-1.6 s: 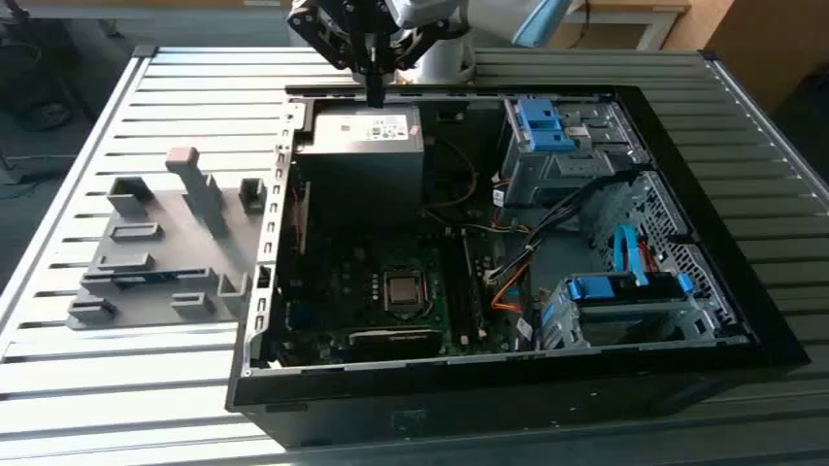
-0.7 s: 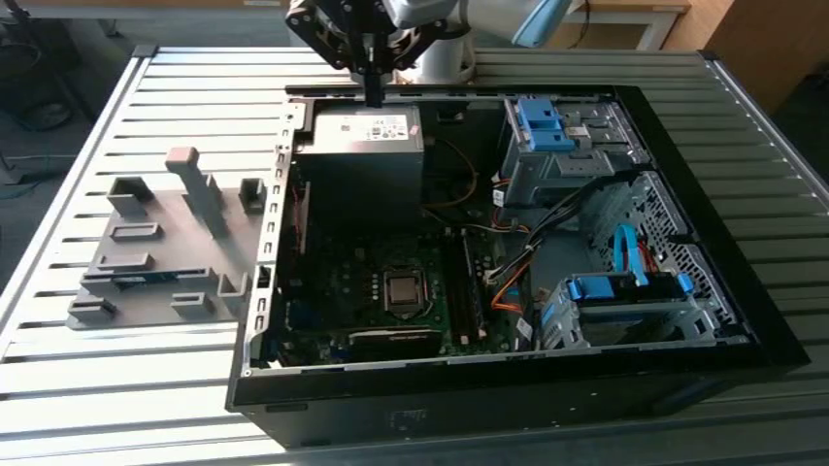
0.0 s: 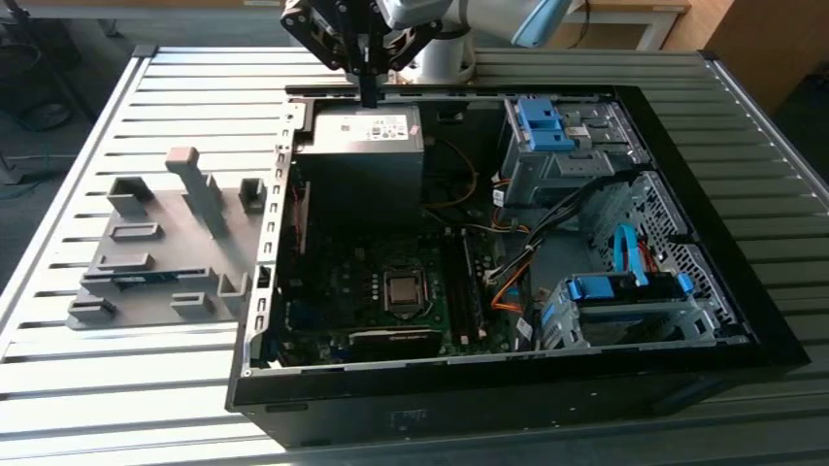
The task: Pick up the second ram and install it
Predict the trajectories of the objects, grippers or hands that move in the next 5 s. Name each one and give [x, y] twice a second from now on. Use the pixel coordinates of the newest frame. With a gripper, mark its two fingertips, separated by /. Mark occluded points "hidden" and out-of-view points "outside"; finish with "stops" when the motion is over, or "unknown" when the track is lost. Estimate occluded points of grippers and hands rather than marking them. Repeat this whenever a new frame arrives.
gripper: [370, 105]/[370, 105] [369, 105]/[368, 105] [366, 105]/[365, 105] [364, 105]/[363, 105] [361, 105]/[360, 105] [358, 105]/[357, 105] [353, 105]/[353, 105] [349, 106]/[349, 106] [346, 106]/[346, 106] stops

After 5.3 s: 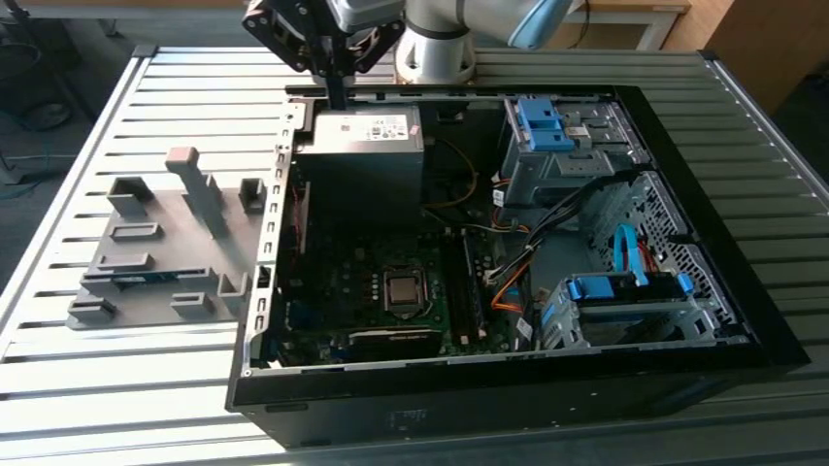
gripper: [340, 107]/[339, 107] [338, 107]/[337, 107] [335, 107]/[335, 107] [333, 107]/[332, 107] [330, 108]/[329, 108] [326, 108]/[326, 108] [324, 108]/[323, 108] [322, 108]/[321, 108] stops

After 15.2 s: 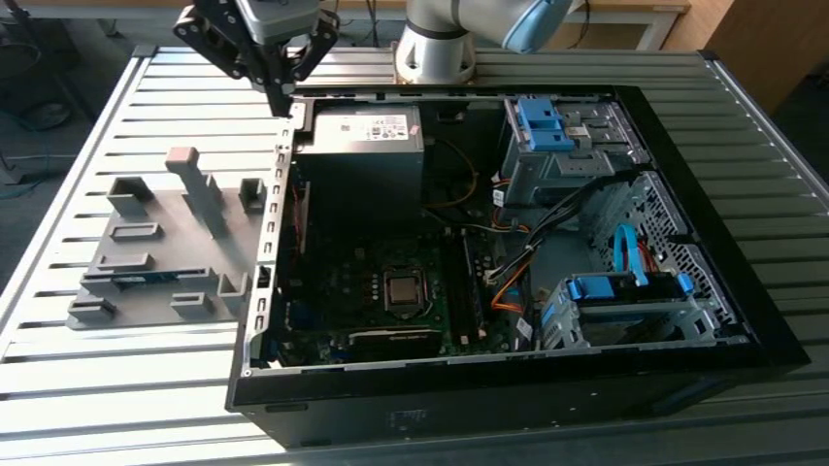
gripper: [284, 113]/[283, 113] [282, 113]/[282, 113] [281, 114]/[280, 114] [279, 114]/[279, 114] [278, 114]/[277, 114] [276, 114]/[275, 114] [274, 114]/[274, 114] [273, 115]/[272, 115] stops

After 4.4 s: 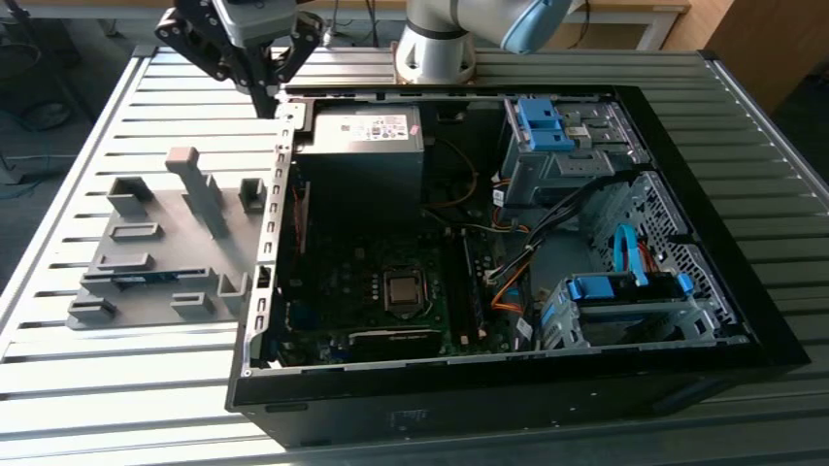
gripper: [269, 115]/[269, 115] [267, 115]/[266, 115] [263, 116]/[263, 115] [258, 116]/[258, 116] [250, 116]/[249, 116] [238, 116]/[238, 116] [227, 116]/[227, 116] [218, 116]/[218, 116] [210, 117]/[210, 117] [203, 117]/[203, 117] [192, 117]/[192, 117]

